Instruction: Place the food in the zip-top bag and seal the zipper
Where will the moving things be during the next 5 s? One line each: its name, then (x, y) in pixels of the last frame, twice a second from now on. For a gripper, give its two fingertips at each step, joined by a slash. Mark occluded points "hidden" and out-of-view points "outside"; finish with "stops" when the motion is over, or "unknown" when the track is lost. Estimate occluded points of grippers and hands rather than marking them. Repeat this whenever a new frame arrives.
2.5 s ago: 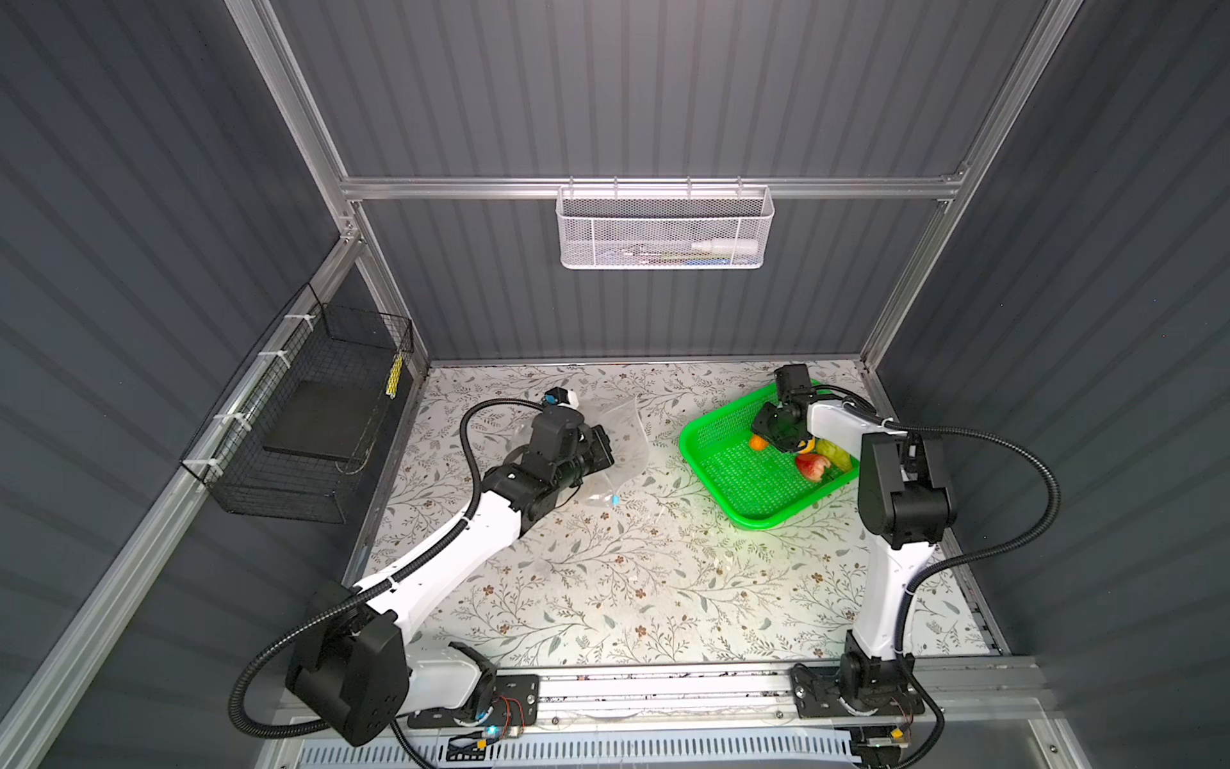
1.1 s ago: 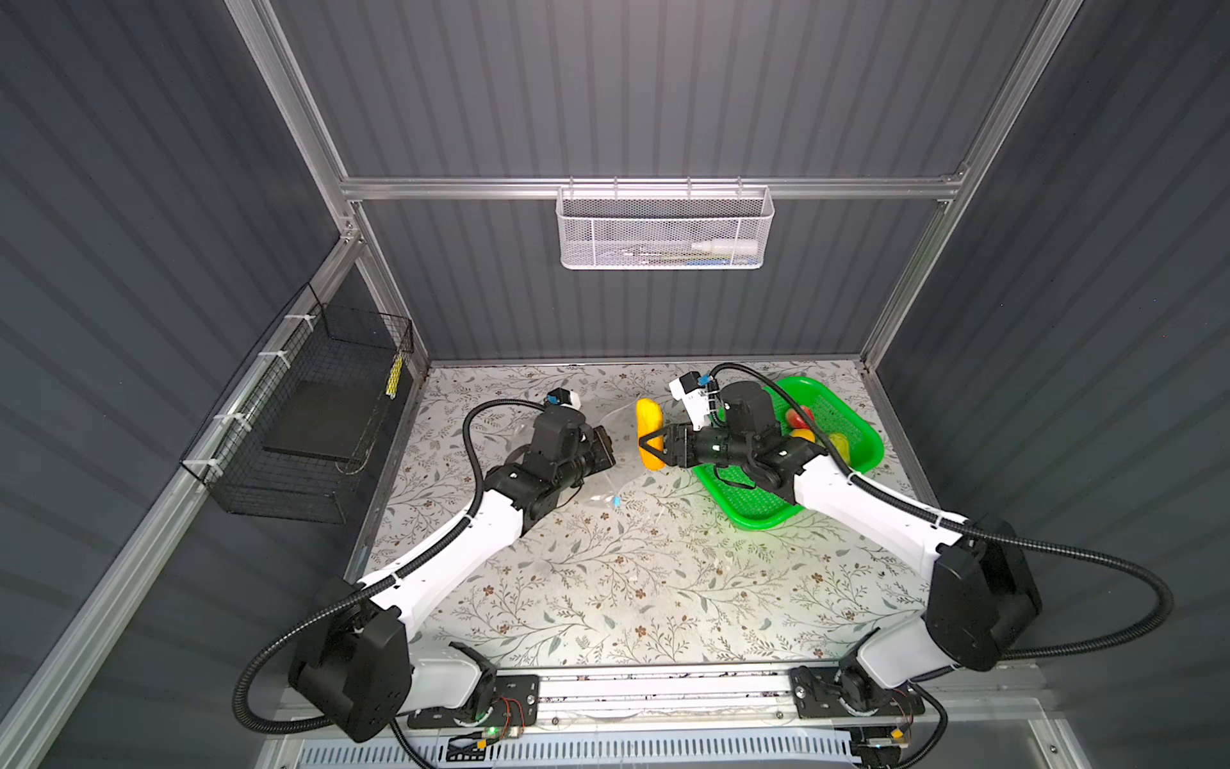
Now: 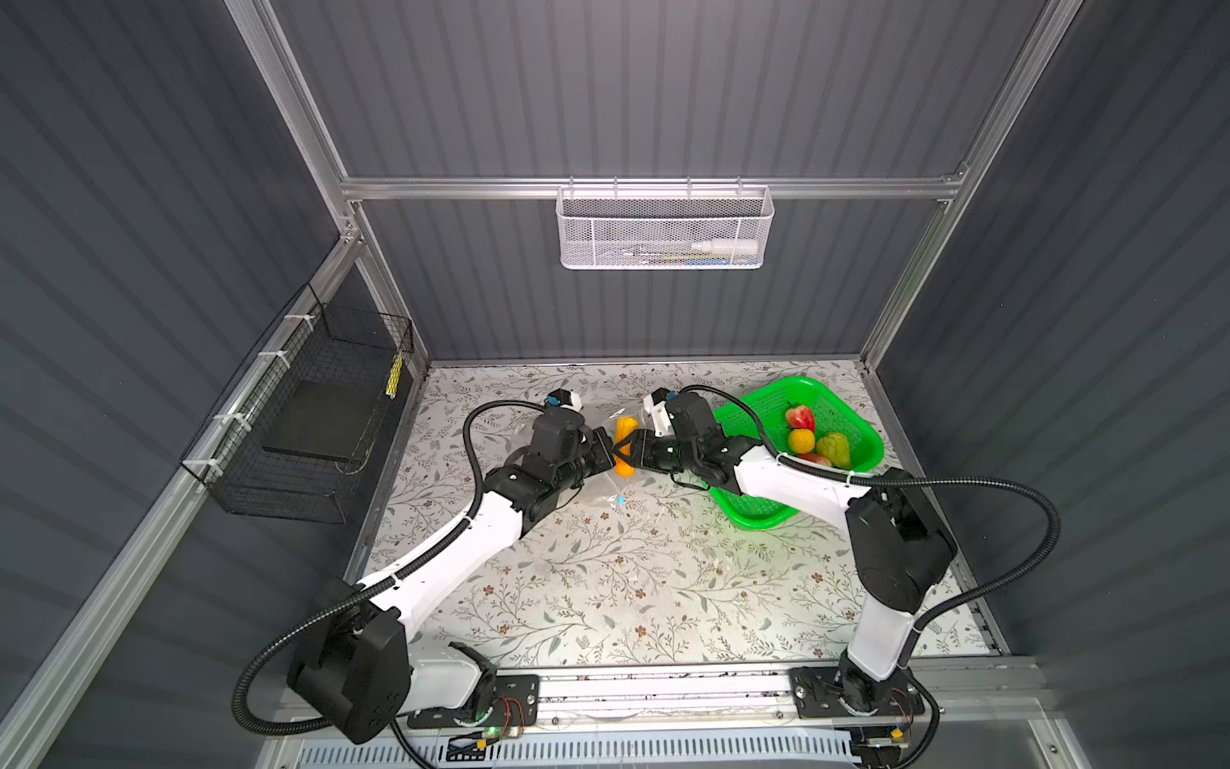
long orange-yellow toy fruit: (625, 446) (605, 465) (594, 477) stops
round yellow-orange toy fruit: (801, 440) (801, 440) (801, 440) (801, 440) (801, 440) (801, 440) (801, 441) (799, 442) (798, 430) (752, 426) (679, 440)
robot's right gripper: (613, 447)/(627, 451) (613, 450)/(635, 455) (641, 416)/(667, 419) (755, 412)/(798, 417) (788, 433)/(832, 437) (787, 426)/(824, 428) (782, 434)/(816, 436) (784, 439)/(812, 441) (789, 430)/(811, 433) (741, 424)/(761, 425) (660, 438)/(675, 435)

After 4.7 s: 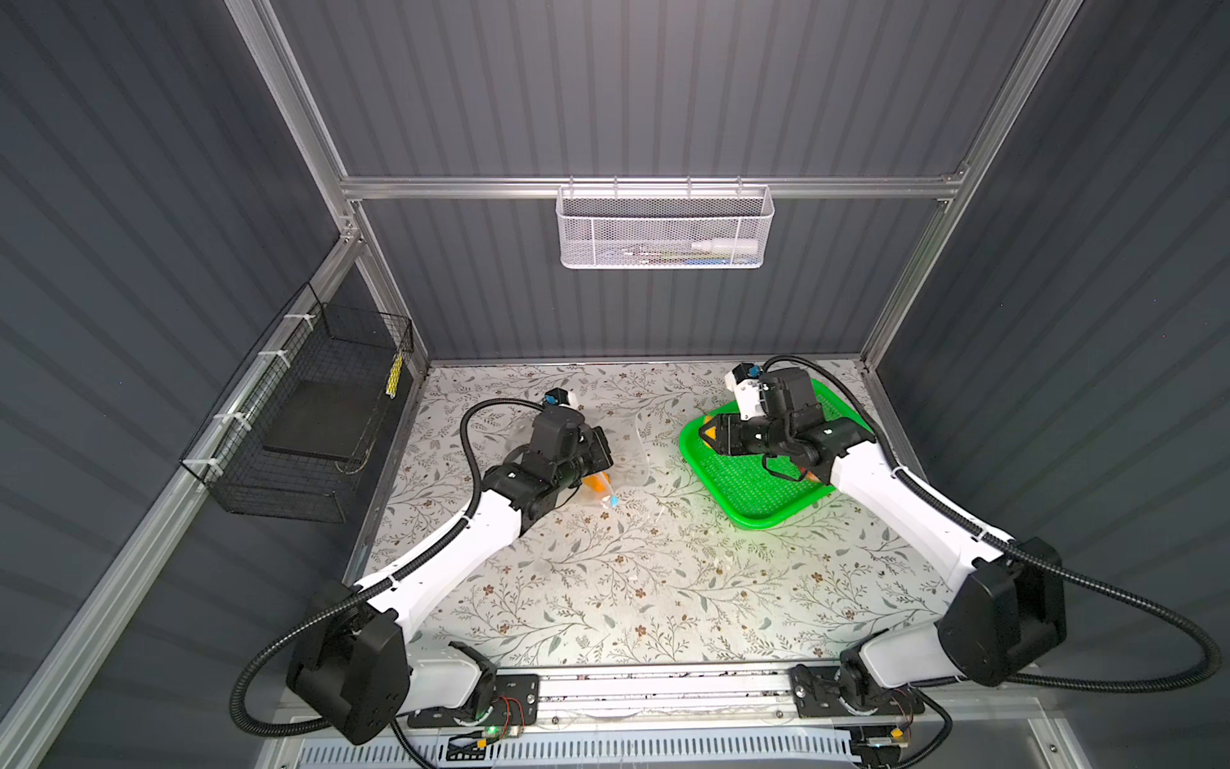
round yellow-orange toy fruit: (713, 433) (650, 446) (623, 465) hidden hidden (605, 452) stops
yellow-green toy pear: hidden (834, 452) (834, 452) (834, 452) (834, 452) hidden (834, 452) (834, 452) (831, 452) (809, 444) (807, 443)
robot's right gripper: (700, 431)/(719, 430) (635, 444)/(650, 441) (607, 464)/(621, 461) (596, 459)/(615, 457) (601, 447)/(627, 443) (704, 399)/(743, 395) (791, 427)/(840, 426) (811, 440)/(859, 443) (804, 442)/(848, 445) (781, 440)/(819, 449) (787, 438)/(826, 442)

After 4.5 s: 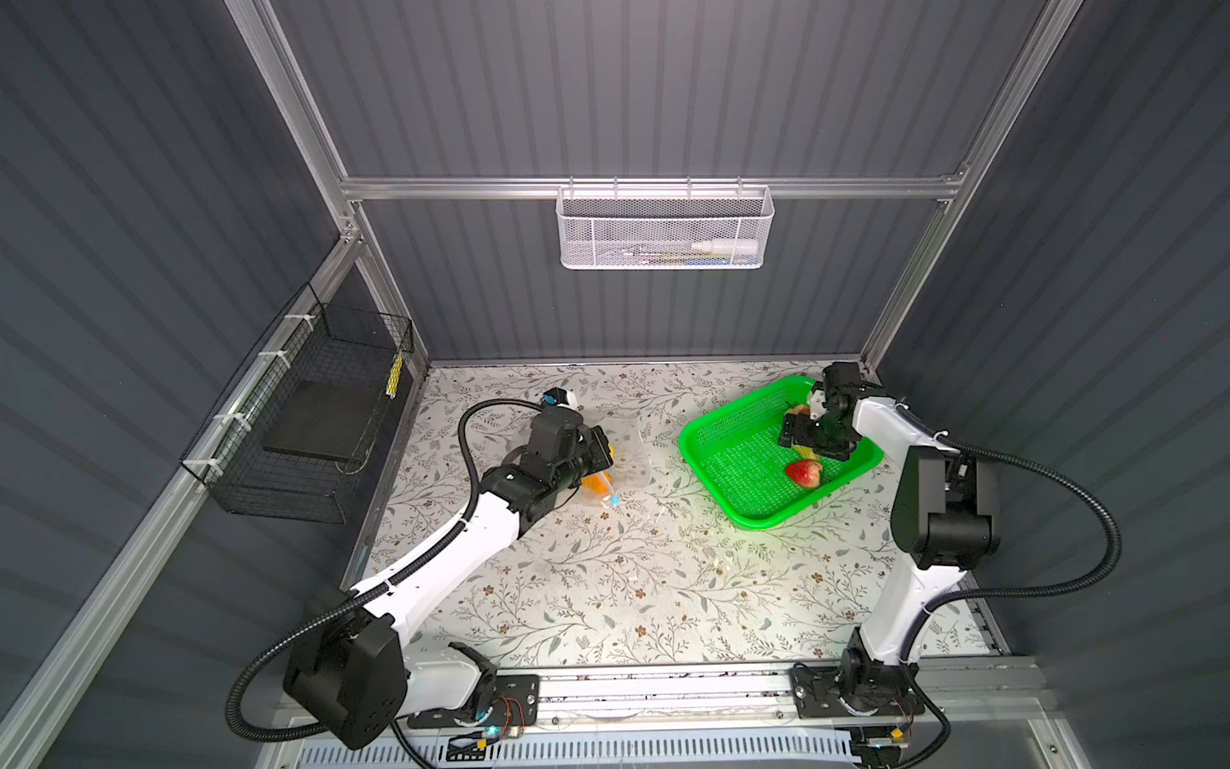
yellow-green toy pear: (809, 444) (807, 443) (807, 434) (810, 417) (783, 406) (688, 428) (637, 457) (615, 470) (595, 482) (579, 494) (580, 496)
robot's right gripper: (781, 440)/(819, 449) (787, 438)/(826, 442) (791, 435)/(825, 436) (796, 427)/(822, 428) (777, 379)/(803, 383) (667, 408)/(685, 411) (624, 440)/(639, 443) (598, 455)/(614, 456) (582, 465)/(602, 466) (609, 445)/(634, 443) (643, 457)/(665, 458)

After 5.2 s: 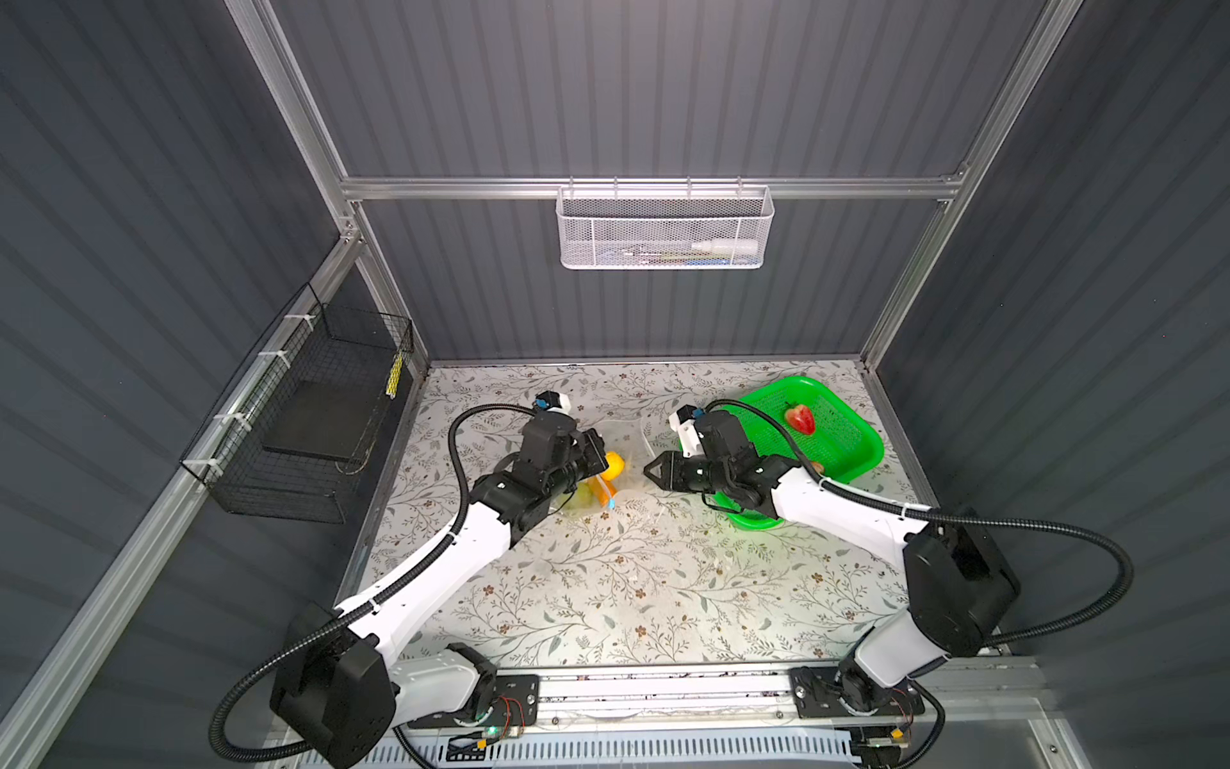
long orange-yellow toy fruit: (598, 488) (603, 470) (595, 464) (585, 491) (591, 499) stops
round yellow-orange toy fruit: (611, 465) (599, 444) (570, 446) (557, 481) stops
robot's left gripper: (601, 441)/(602, 441) (586, 421)/(587, 421) (547, 394)/(548, 394) (566, 423)/(567, 422) (583, 422)/(584, 422) (596, 426)/(597, 426) stops
robot's right gripper: (644, 467)/(654, 469) (636, 417)/(636, 417) (634, 399)/(634, 399) (631, 431)/(634, 431) (701, 392)/(733, 393) (768, 412)/(812, 404) (783, 423)/(823, 408) (782, 421)/(819, 407) (772, 419)/(801, 410) (774, 419)/(796, 411) (781, 408)/(805, 404)

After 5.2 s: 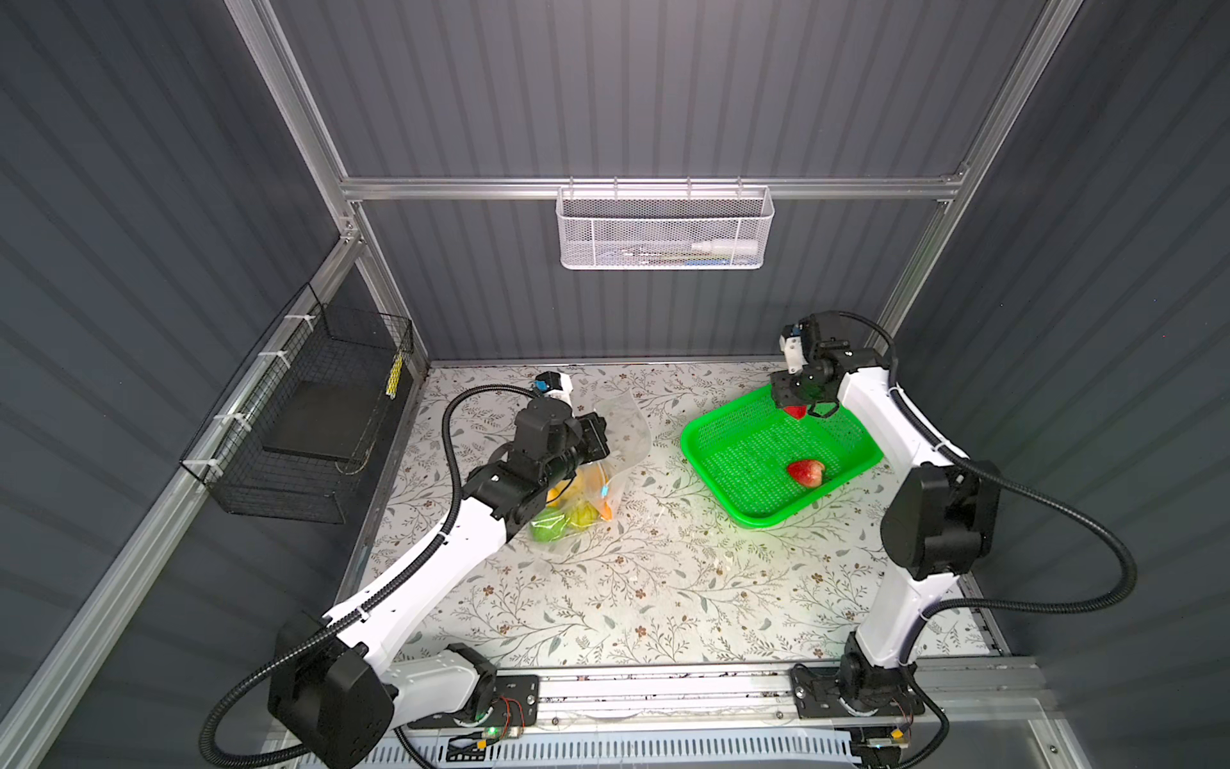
red toy strawberry: (792, 404) (691, 391) (638, 428) (625, 451) (609, 465) (587, 476) stops
red and cream toy fruit: (805, 473) (805, 473) hidden hidden hidden hidden (805, 473) (805, 473) (805, 473) (784, 490) (769, 497)
robot's right gripper: (773, 393)/(798, 389) (667, 381)/(691, 374) (618, 421)/(637, 417) (608, 435)/(626, 430) (607, 451)/(633, 445) (611, 439)/(643, 430) (719, 418)/(765, 412) (785, 446)/(833, 451) (790, 451)/(833, 461) (766, 471)/(807, 483) (739, 488)/(783, 486)

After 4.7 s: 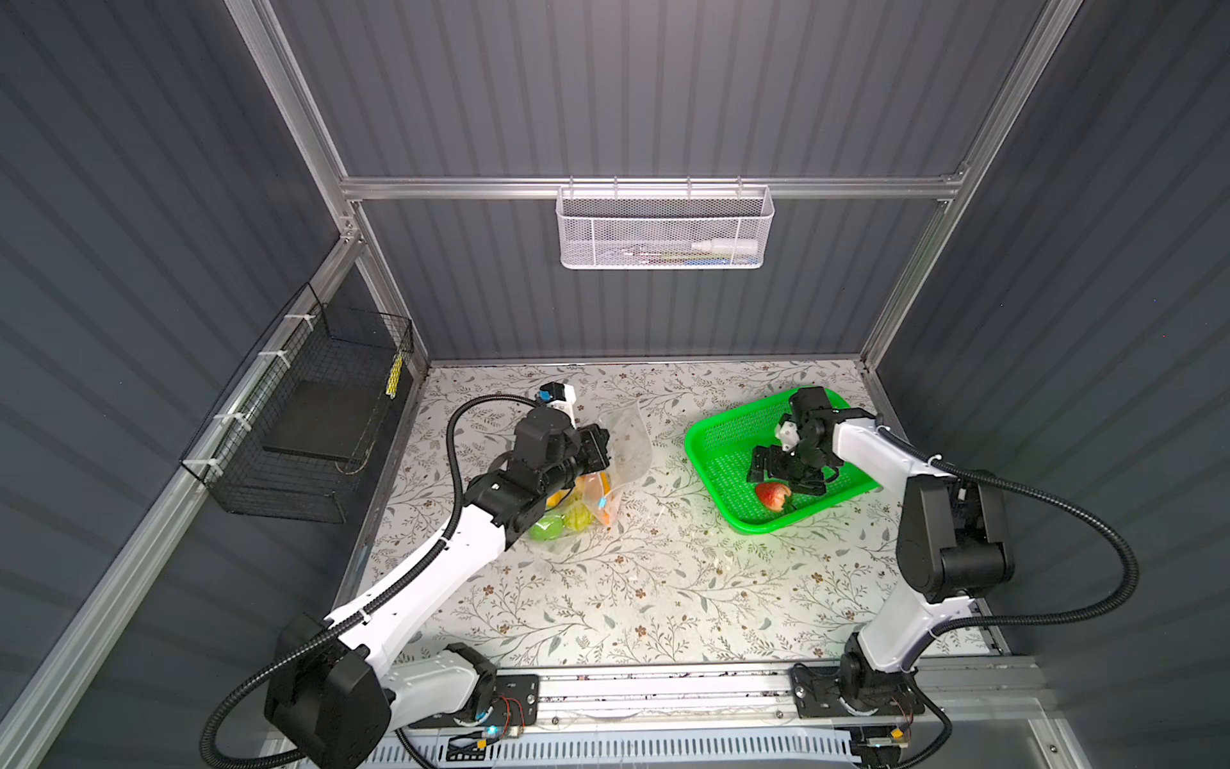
red and cream toy fruit: (773, 496) (767, 498) (769, 496) (772, 493) (775, 463) (721, 415) (649, 415) (610, 440) (605, 451) (604, 465) (605, 473)
robot's right gripper: (749, 477)/(790, 487) (742, 497)/(785, 490) (748, 504)/(785, 494) (755, 500)/(781, 494) (765, 462)/(792, 460) (711, 413)/(734, 412) (634, 414)/(652, 409) (597, 447)/(617, 442) (591, 450)/(617, 443) (596, 438)/(627, 428) (636, 423)/(665, 417)

